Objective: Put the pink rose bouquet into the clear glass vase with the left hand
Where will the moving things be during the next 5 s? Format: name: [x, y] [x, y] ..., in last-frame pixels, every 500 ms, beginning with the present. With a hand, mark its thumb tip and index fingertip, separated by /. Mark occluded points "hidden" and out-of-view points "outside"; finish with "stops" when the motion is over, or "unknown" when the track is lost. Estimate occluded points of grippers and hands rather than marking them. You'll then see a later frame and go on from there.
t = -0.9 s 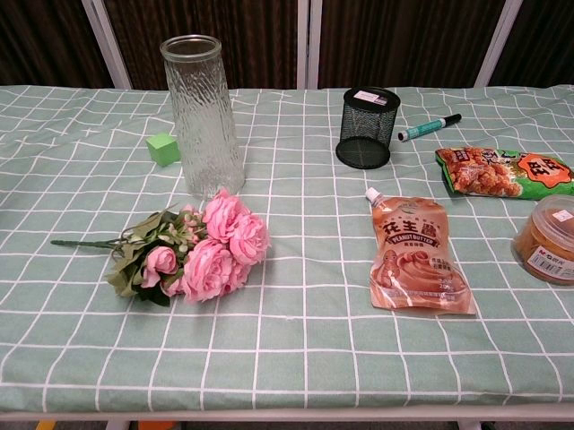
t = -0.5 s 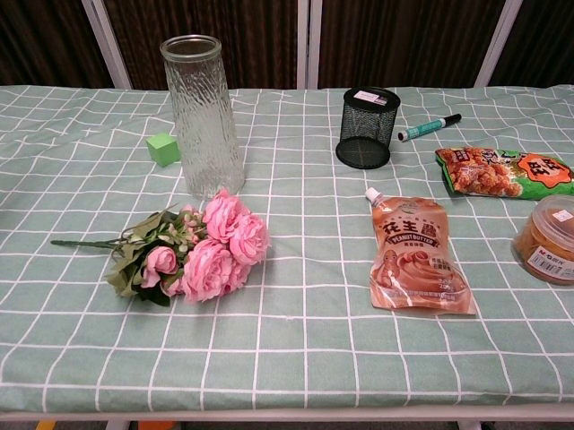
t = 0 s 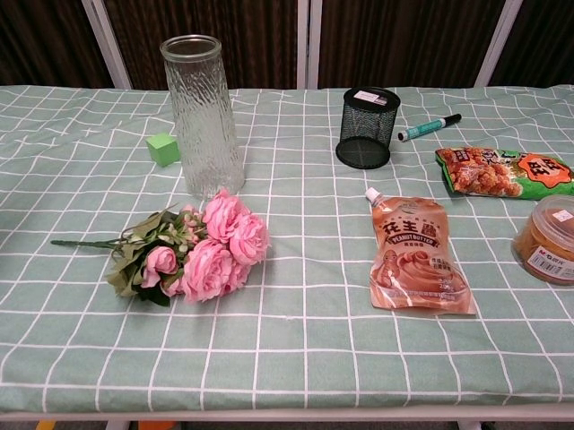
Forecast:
pink rose bouquet: [182, 250] [182, 250] [182, 250] [182, 250] [182, 250] [183, 250] [183, 254] [170, 258] [147, 255] [60, 129] hidden
left robot hand: outside [0, 202]/[46, 89] [96, 256]/[156, 137] [165, 289]/[228, 174] [187, 296]/[249, 188] [198, 297]/[259, 194] [203, 304]/[265, 208] [197, 298]/[256, 222] [192, 277]/[220, 202] [93, 155]/[109, 80] outside

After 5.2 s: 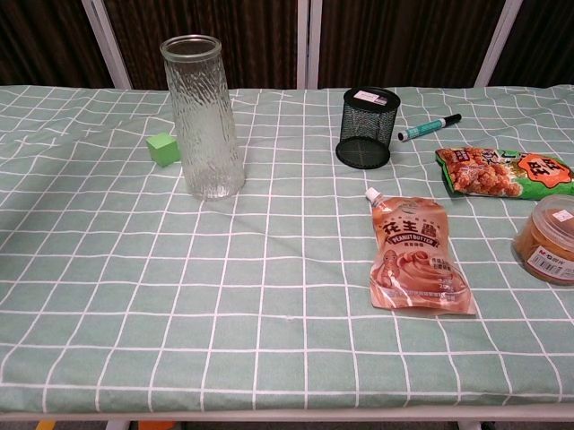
pink rose bouquet: hidden hidden hidden [161, 4] [187, 14] [190, 19] [195, 22] [201, 23] stops

